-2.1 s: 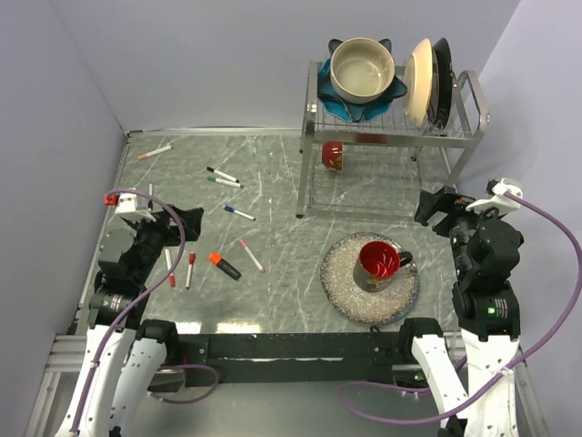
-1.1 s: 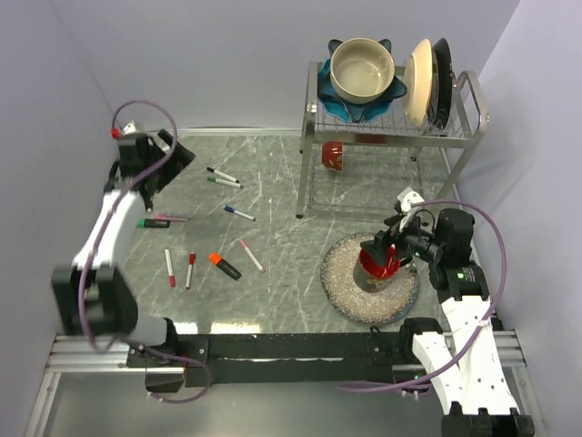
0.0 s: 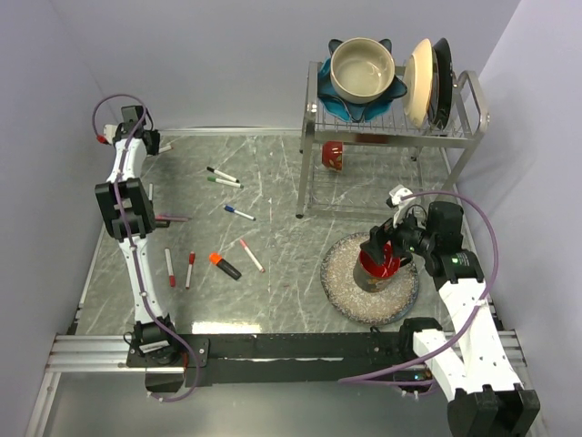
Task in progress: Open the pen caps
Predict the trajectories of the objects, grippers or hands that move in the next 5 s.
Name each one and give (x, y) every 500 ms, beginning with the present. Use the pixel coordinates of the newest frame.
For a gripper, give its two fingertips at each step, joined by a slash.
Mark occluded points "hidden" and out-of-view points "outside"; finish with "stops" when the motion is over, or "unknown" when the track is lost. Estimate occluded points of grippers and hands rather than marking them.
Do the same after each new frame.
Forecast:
white pen with peach tip: (158, 151) (158, 152) (160, 158) (163, 166) (158, 175) (158, 178) (158, 178) (161, 178) (167, 179) (184, 187) (210, 207)
robot's left gripper: (156, 147)/(157, 143) (151, 147)/(151, 147) (153, 152)/(153, 152) (159, 161)/(159, 161) (166, 178)/(167, 171) (151, 170)/(162, 151) (152, 181)/(160, 172) (156, 179)/(162, 175) (165, 181)/(167, 180) (189, 191)/(190, 191) (208, 209)/(208, 208)
robot's right gripper: (361, 244)/(383, 226) (361, 246)/(382, 228) (361, 247)/(381, 230) (360, 246)/(381, 227) (358, 246)/(380, 226) (357, 247)/(378, 226) (357, 247)/(378, 225) (358, 245)/(379, 224) (357, 244)/(379, 223) (358, 244)/(379, 223) (351, 251)/(369, 227)

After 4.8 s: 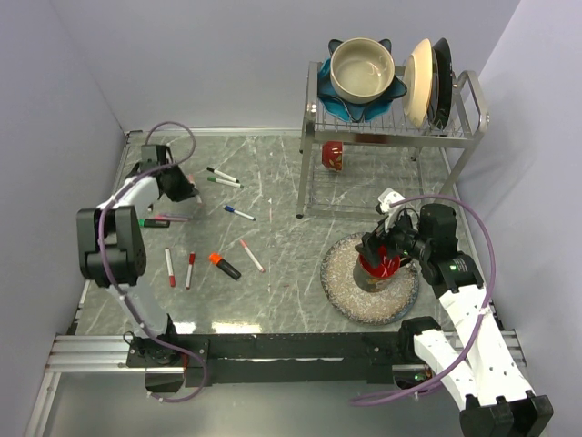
white pen with peach tip: (195, 191) (228, 225) (257, 237) (267, 241) (271, 242) (276, 244) (282, 250) (288, 256) (292, 260) (293, 262) (297, 260)
peach pen cap: (190, 178) (223, 207) (252, 217) (262, 220) (266, 221) (270, 223) (273, 230) (276, 238) (278, 242) (278, 241) hidden
robot's left gripper: (196, 194)/(197, 193) (229, 227)/(229, 226) (263, 242)/(264, 242) (269, 244)/(269, 244) (276, 247)/(276, 247) (278, 247)/(278, 247) (270, 246)/(274, 245) (264, 240)/(269, 240) (279, 235)/(283, 237) (282, 235)/(282, 235) (219, 186)/(220, 186)
robot's right gripper: (356, 246)/(377, 224) (336, 269)/(347, 240) (281, 253)/(296, 231) (263, 237)/(277, 231) (267, 235)/(273, 233) (267, 241)/(271, 239) (270, 242)/(270, 241) (280, 256)/(281, 255) (281, 256)/(281, 255) (280, 255)/(281, 253) (286, 260)/(287, 259)

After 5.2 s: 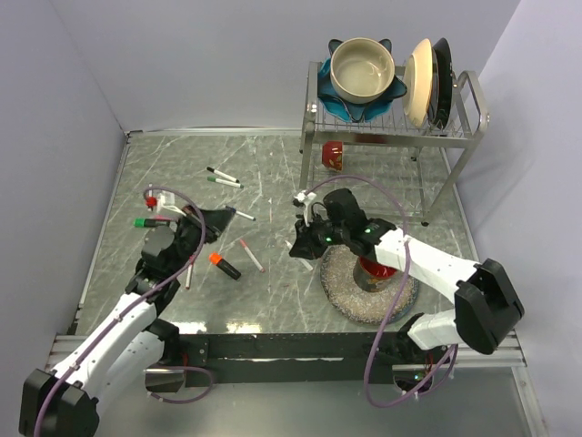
black highlighter with orange tip: (226, 268) hidden hidden hidden hidden (226, 268) (228, 265) (230, 260) (232, 254) (256, 244) (275, 243)
orange highlighter cap: (215, 259) hidden hidden hidden hidden hidden hidden hidden (225, 239) (248, 228) (267, 227)
robot's left gripper: (233, 210)/(233, 210) (251, 275)/(252, 275) (240, 294)/(241, 293) (237, 295)/(244, 293) (226, 296)/(243, 291) (209, 271)/(233, 252) (211, 276)/(231, 259) (219, 273)/(225, 268) (228, 256)/(233, 252) (256, 243)/(259, 241) (274, 241)/(277, 238)
robot's right gripper: (290, 253)/(291, 251) (296, 252)/(297, 251) (297, 254)/(298, 253) (294, 254)/(297, 252) (292, 259)/(299, 251) (295, 267)/(298, 254) (296, 267)/(298, 253) (296, 267)/(299, 253) (294, 273)/(295, 258) (287, 269)/(293, 248) (277, 255)/(289, 242)

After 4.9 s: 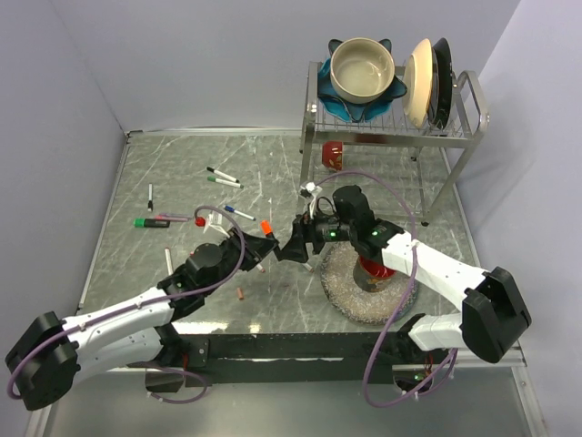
black highlighter with orange tip: (274, 243) (281, 243) (285, 249) (285, 252) (285, 256) (286, 258) (287, 252) (291, 246) (306, 246) stops
orange highlighter cap: (266, 227) (273, 228) hidden hidden hidden (267, 244) (239, 228) (216, 223) (220, 267) (219, 283) (221, 289)
robot's left gripper: (273, 243)/(276, 240) (280, 244)/(284, 240) (269, 245)/(282, 231) (261, 246)/(274, 234) (266, 244)/(273, 239) (273, 240)/(277, 237) (252, 221)/(256, 217) (215, 216)/(218, 211) (220, 269)/(224, 263) (218, 285)/(223, 280) (220, 289)/(225, 283)
robot's right gripper: (278, 255)/(289, 242) (281, 252)/(285, 248) (281, 252)/(281, 252) (284, 261)/(285, 260) (284, 265)/(284, 263) (283, 270)/(285, 260) (277, 258)/(277, 256) (286, 251)/(288, 249) (303, 251)/(305, 249) (304, 258)/(309, 252) (301, 260)/(311, 247)

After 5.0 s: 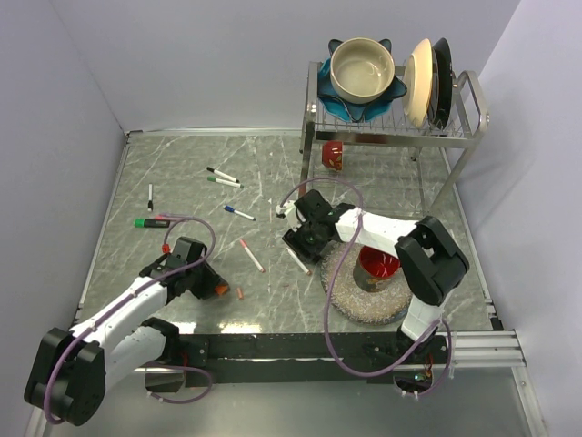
pink pen cap: (243, 243) (243, 243) (243, 243) (243, 243) (240, 247) (237, 250) (239, 254) (239, 259) (241, 255) hidden (241, 255)
robot's left gripper: (220, 289)/(225, 283) (218, 292)/(225, 284) (216, 292)/(232, 278) (205, 250)/(228, 235) (170, 227)/(199, 216) (161, 225)/(190, 214) (161, 226)/(190, 214) (200, 248)/(216, 234) (229, 255)/(238, 239) (246, 257)/(251, 250) (239, 252)/(243, 246)
robot's right gripper: (301, 260)/(311, 247) (298, 260)/(308, 245) (296, 265)/(303, 249) (269, 263)/(277, 247) (252, 261)/(262, 248) (255, 267)/(260, 260) (260, 263)/(260, 263) (266, 269)/(266, 269) stops

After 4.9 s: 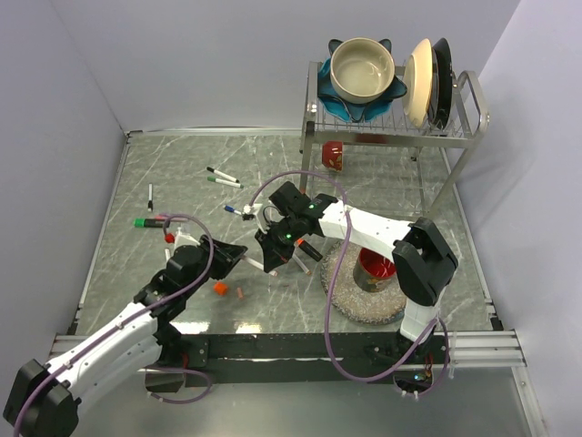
white pen with pink tip: (259, 265) (259, 265) (261, 266) (259, 261) (266, 261) (284, 259) (295, 255) stops
pink pen cap: (241, 255) (241, 255) (244, 254) (220, 232) (201, 218) (205, 239) (214, 258) (214, 262) (218, 271) (228, 270) (248, 258)
robot's left gripper: (241, 253)/(245, 247) (240, 252)/(243, 247) (246, 249)/(246, 248) (252, 247)/(252, 246) (189, 205)/(189, 204) (210, 244)/(210, 244) (214, 254)/(215, 253) (215, 257)/(215, 256) (218, 269)/(219, 268) (216, 277)/(222, 271) (207, 261)/(221, 247)
robot's right gripper: (266, 269)/(266, 269) (265, 269)/(265, 269) (265, 272)/(267, 269) (263, 270)/(263, 269) (263, 272)/(263, 270) (278, 253)/(279, 252) (292, 252)/(293, 250) (294, 252)/(298, 247) (290, 251)/(295, 245) (288, 252)/(293, 245) (286, 252)/(290, 244)

